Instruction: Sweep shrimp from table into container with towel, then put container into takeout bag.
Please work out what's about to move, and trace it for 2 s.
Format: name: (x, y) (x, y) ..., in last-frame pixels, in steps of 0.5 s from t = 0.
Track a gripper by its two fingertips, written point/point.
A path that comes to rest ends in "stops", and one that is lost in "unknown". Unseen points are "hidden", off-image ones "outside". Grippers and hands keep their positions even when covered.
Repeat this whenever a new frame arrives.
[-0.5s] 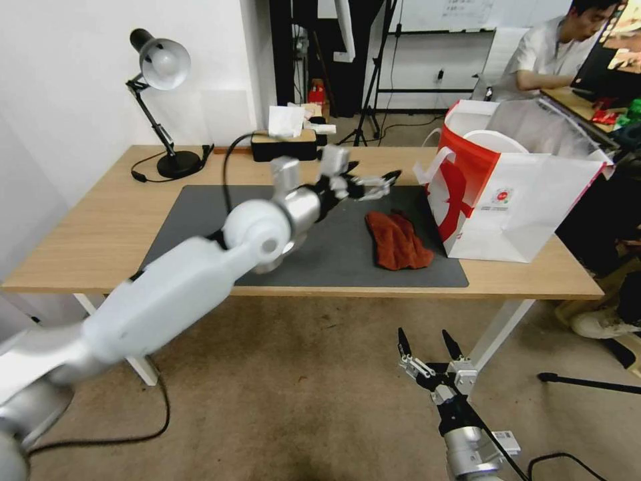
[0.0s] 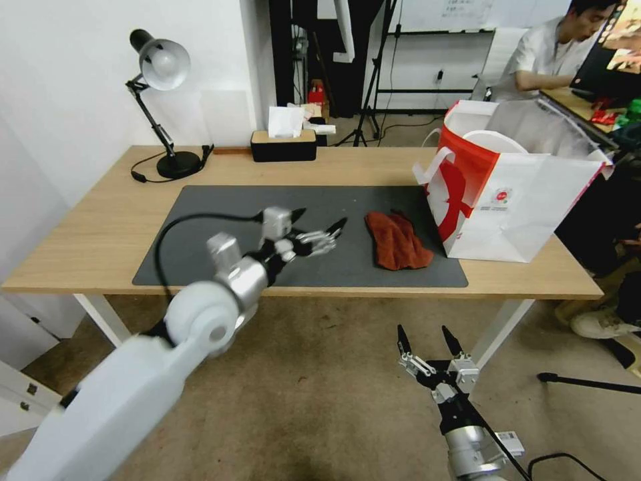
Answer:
robot's left gripper: (300, 215)/(339, 225) (245, 280)/(286, 294) (237, 306)/(278, 320) (215, 302)/(258, 311) (194, 314)/(239, 319)
robot's right gripper: (444, 328)/(401, 327) (455, 313)/(410, 315) stops

